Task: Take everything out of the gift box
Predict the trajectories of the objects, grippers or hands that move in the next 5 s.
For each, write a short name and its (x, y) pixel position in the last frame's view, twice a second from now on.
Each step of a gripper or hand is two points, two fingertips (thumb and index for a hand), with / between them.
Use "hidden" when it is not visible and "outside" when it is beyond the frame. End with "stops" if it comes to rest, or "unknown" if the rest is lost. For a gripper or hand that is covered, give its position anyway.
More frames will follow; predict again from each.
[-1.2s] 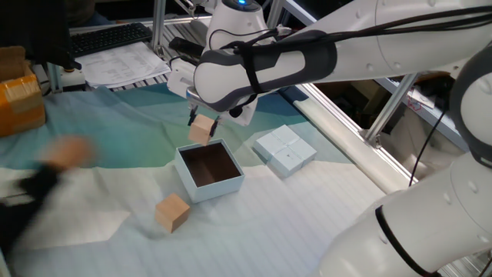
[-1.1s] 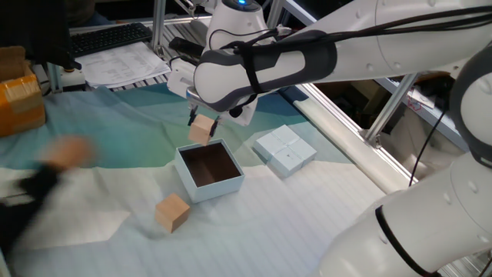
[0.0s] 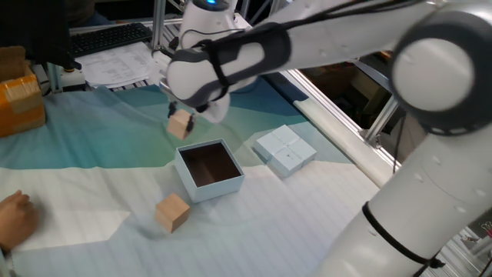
small wooden cube: (181, 124) (173, 122) (168, 125) (165, 127) (165, 126) (162, 144) (160, 151) stops
gripper: (189, 129)/(174, 120) (177, 126)/(165, 116) (173, 129)/(161, 119) (170, 131)/(158, 120) (168, 129)/(158, 119) (168, 129)/(158, 119) (168, 129)/(158, 119) (175, 133)/(153, 114) (181, 131)/(155, 116) (190, 130)/(160, 119) (201, 131)/(169, 125)

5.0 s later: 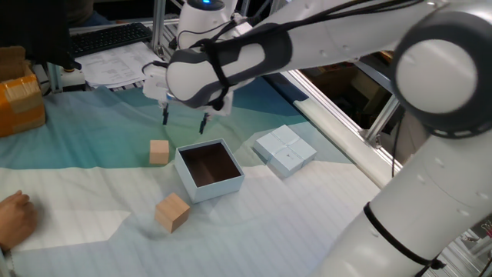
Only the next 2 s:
human hand on the right: outside outside outside (92, 7)/(87, 17) (109, 9)/(116, 18)
gripper: (199, 131)/(167, 124) (210, 129)/(177, 126) (215, 127)/(183, 125) (224, 120)/(194, 121) (230, 113)/(202, 117)

